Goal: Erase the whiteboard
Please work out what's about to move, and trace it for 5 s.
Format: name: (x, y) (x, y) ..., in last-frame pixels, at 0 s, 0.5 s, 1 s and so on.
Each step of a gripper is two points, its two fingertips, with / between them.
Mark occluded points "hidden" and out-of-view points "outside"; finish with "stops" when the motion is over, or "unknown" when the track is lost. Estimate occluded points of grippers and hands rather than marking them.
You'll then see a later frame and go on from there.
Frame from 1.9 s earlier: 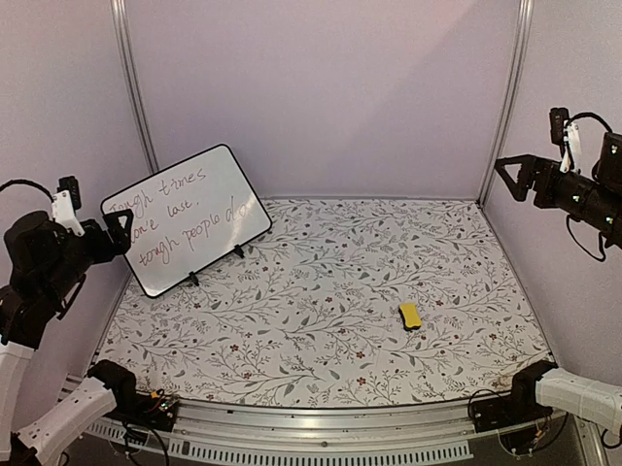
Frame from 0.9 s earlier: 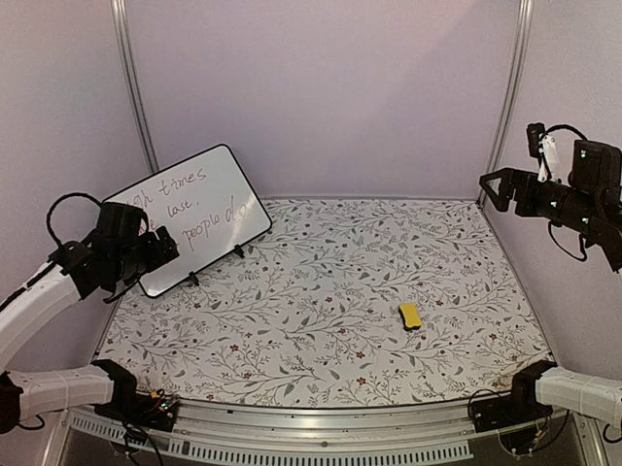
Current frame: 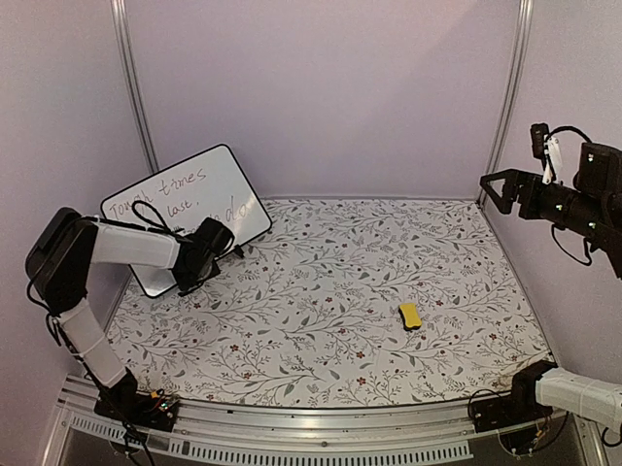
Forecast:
whiteboard with red writing: (188, 218) (188, 218) (188, 218) (188, 218) (188, 218) (199, 220) (224, 222) (258, 225) (292, 228) stops
robot's left gripper: (181, 276)/(202, 267) (186, 284)/(204, 277) (190, 280)/(201, 276) (191, 283)/(198, 280) (192, 282)/(196, 280) (204, 284)/(208, 283) (227, 290)/(232, 289) (256, 295)/(260, 294) (281, 301)/(286, 300) (283, 303)/(290, 303) (279, 315)/(312, 315)
robot's right gripper: (481, 181)/(510, 184) (480, 183)/(509, 186) (477, 182)/(506, 185) (477, 180)/(505, 183) (477, 180)/(505, 183) (475, 182)/(503, 185) (466, 195)/(493, 198) (441, 235)/(470, 238) (420, 267)/(451, 267) (418, 269)/(450, 268) (424, 259)/(457, 259)

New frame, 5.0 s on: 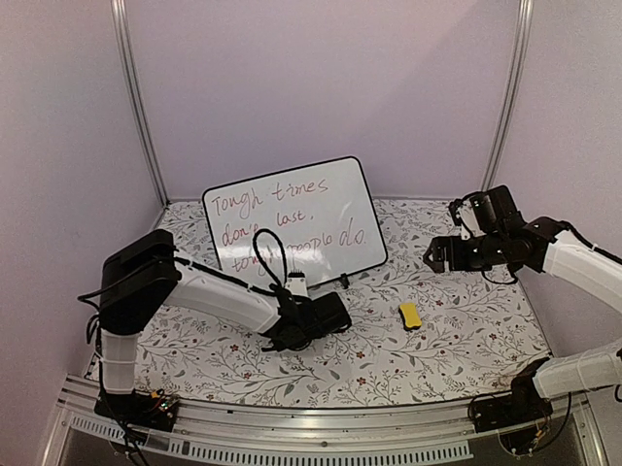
robot's left gripper: (279, 315)/(312, 315) (275, 312)/(319, 313) (262, 284)/(311, 283) (158, 220)/(193, 203) (174, 239)/(199, 225) (203, 223)/(217, 215) (210, 229)/(214, 226) (212, 240)/(213, 240) (216, 246)/(217, 246) (217, 254)/(219, 253) (208, 253)/(218, 248)
robot's right gripper: (424, 259)/(457, 259) (428, 253)/(462, 253) (426, 253)/(460, 254) (413, 265)/(445, 263) (401, 281)/(434, 276) (406, 289)/(438, 284) (407, 290)/(440, 284) (407, 293)/(439, 286) (403, 306)/(436, 298) (402, 319)/(425, 312) (400, 316)/(419, 311)

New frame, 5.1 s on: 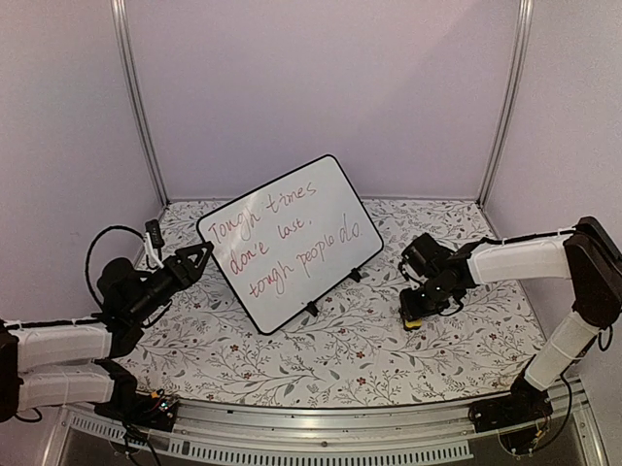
whiteboard with red writing: (291, 241) (291, 241) (291, 241) (291, 241) (291, 241) (293, 241) (299, 241) (307, 245) (310, 250) stops
yellow eraser: (410, 317) (406, 317) (355, 238) (297, 214) (273, 228) (256, 235) (244, 238) (239, 246) (245, 251) (256, 267) (245, 252)
robot's left gripper: (201, 251)/(211, 244) (188, 251)/(202, 240) (174, 207)/(194, 186) (193, 212)/(209, 197) (209, 212)/(216, 207) (216, 210)/(217, 209) (226, 212)/(227, 212) (236, 217)/(237, 217) (237, 223)/(237, 223) stops
robot's right gripper: (401, 315)/(415, 312) (400, 314)/(408, 312) (351, 238)/(359, 235) (289, 213)/(296, 209) (268, 236)/(275, 231) (251, 230)/(259, 225) (241, 239)/(248, 232) (236, 250)/(243, 242) (239, 249)/(245, 241) (257, 273)/(263, 266) (243, 255)/(249, 248)

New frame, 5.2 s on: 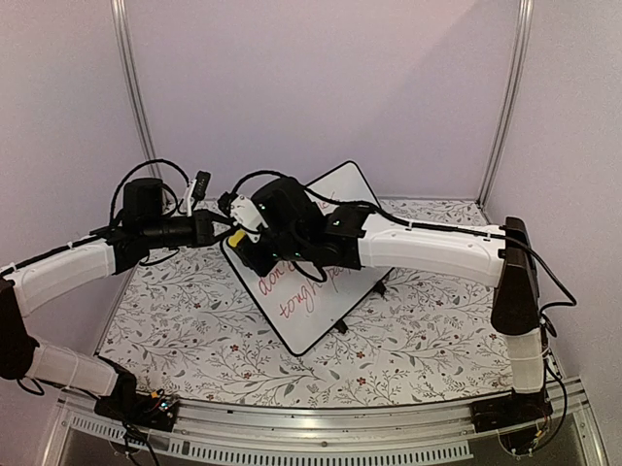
yellow eraser: (241, 248) (252, 260) (253, 256) (250, 245) (260, 258) (259, 253) (259, 251) (267, 258) (263, 250) (265, 249) (273, 257)
robot's right gripper: (238, 249)/(245, 242) (253, 266)/(259, 259) (253, 260)/(260, 254) (248, 247)/(255, 241) (263, 264)/(269, 258) (256, 254)/(263, 248) (254, 250)/(261, 244) (269, 265)/(275, 260) (258, 245)/(265, 239) (268, 256)/(274, 251) (272, 260)/(279, 255)

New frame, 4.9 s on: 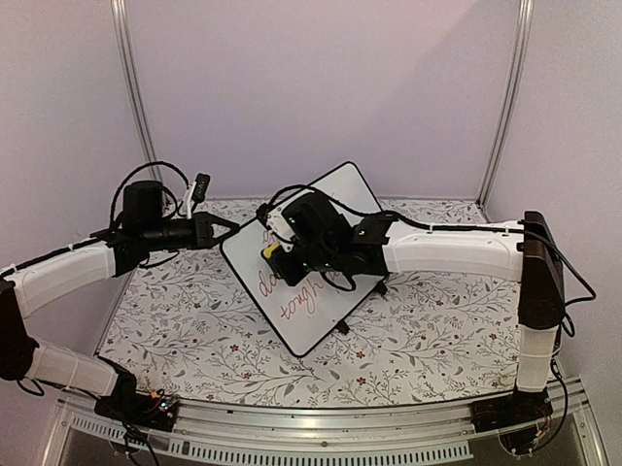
yellow eraser: (274, 259) (264, 245) (271, 252) (270, 248) (267, 244) (269, 245) (265, 240) (270, 244) (270, 240) (283, 256) (279, 247)
robot's right gripper: (273, 261)/(279, 256) (263, 246)/(270, 240) (275, 259)/(281, 254) (265, 244)/(272, 238) (269, 249)/(276, 244) (266, 246)/(273, 241) (263, 242)/(271, 237) (268, 246)/(275, 241) (265, 237)/(273, 232) (281, 258)/(289, 253) (275, 244)/(282, 238)

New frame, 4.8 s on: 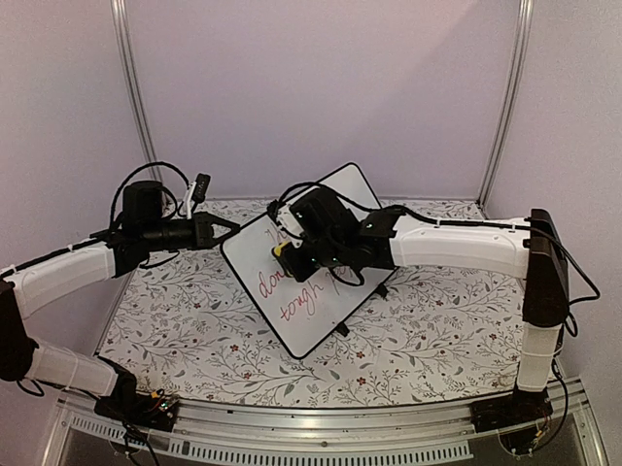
yellow eraser: (285, 258) (270, 229) (281, 249) (274, 238) (272, 238) (278, 252) (282, 269) (278, 252) (280, 239) (283, 242) (280, 237)
robot's right gripper: (283, 259)/(290, 253) (268, 230)/(275, 225) (283, 255)/(290, 250) (273, 239)/(281, 234) (270, 238)/(278, 233) (276, 254)/(284, 250) (281, 272)/(289, 267) (275, 243)/(283, 238) (281, 241)/(289, 236) (291, 252)/(299, 247) (274, 231)/(282, 226)

